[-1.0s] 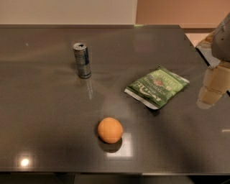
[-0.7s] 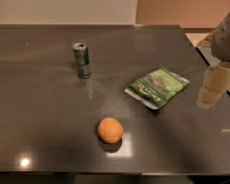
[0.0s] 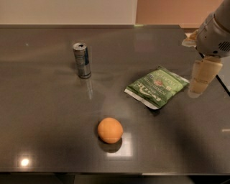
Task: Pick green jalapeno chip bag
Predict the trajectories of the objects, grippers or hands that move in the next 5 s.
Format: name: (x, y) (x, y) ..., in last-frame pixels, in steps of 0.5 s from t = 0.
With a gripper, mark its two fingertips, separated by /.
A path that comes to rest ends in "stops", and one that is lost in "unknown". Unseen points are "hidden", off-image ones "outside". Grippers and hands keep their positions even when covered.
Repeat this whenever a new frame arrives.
green jalapeno chip bag: (157, 88) (157, 88) (157, 88) (157, 88) (157, 88) (157, 88) (157, 88) (157, 84) (157, 80) (156, 70) (153, 58)
robot gripper: (182, 44)/(192, 96) (172, 47)/(187, 94) (165, 53)/(185, 95) (158, 58)/(181, 96) (154, 63)/(179, 98) (153, 67)/(176, 98) (153, 73)/(170, 96) (155, 72)/(167, 87) (158, 72)/(164, 79) (157, 63)/(164, 69) (156, 51)/(162, 58)

